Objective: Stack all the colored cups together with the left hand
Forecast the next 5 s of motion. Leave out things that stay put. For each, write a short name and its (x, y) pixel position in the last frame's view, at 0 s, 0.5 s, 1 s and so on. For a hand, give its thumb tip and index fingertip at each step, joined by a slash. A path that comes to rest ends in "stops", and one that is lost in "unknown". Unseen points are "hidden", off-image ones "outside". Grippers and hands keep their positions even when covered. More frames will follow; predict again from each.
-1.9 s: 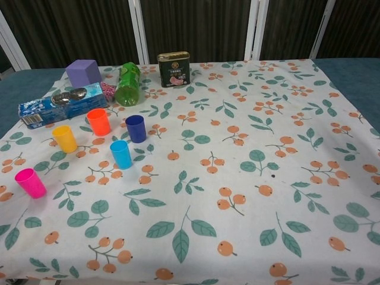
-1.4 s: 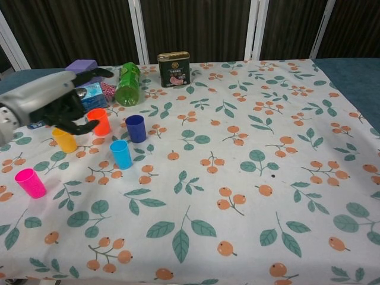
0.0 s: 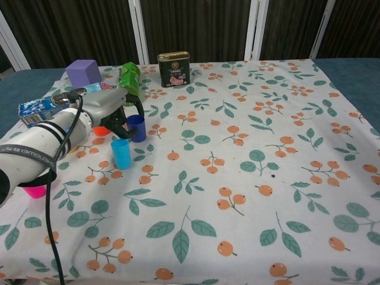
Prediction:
dark blue cup: (137, 128) (112, 103) (93, 103) (95, 114) (98, 121) stops
yellow cup: (65, 139) (65, 139) (65, 139) (65, 139) (65, 139) (65, 139) (65, 137) (79, 110) (92, 100) (95, 114) (98, 121)
five-fingered robot hand: (136, 131)/(143, 117) (112, 105)/(118, 91) (92, 105)/(98, 91) (83, 118)/(93, 99) (62, 130)/(78, 99) (56, 142)/(66, 126) (59, 141)/(65, 123) (73, 114)/(77, 97) (86, 104)/(89, 88) (90, 114)/(96, 89) (103, 131)/(117, 91)

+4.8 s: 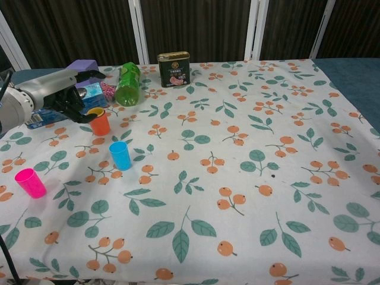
light blue cup: (120, 156) (120, 156) (120, 156) (120, 156) (117, 147) (103, 106) (89, 90) (94, 105) (97, 117) stops
five-fingered robot hand: (96, 115)/(105, 77) (113, 155)/(134, 112) (118, 162)/(130, 143) (117, 161)/(126, 144) (116, 153)/(124, 138) (103, 111)/(109, 97) (90, 95)/(93, 79) (94, 109)/(97, 93) (93, 113)/(100, 78) (50, 143)/(67, 96) (20, 181)/(41, 140)

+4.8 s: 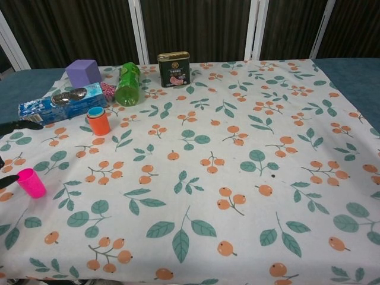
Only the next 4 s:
pink cup: (31, 183) (30, 184) (31, 184) (37, 146) (67, 92) (88, 98) (96, 115) (98, 118) (98, 118)
five-fingered robot hand: (18, 177)/(42, 127) (22, 186)/(39, 159) (26, 190)/(39, 175) (34, 152)/(43, 137) (67, 97)/(70, 81) (87, 102)/(89, 86) (90, 113)/(91, 79) outside outside

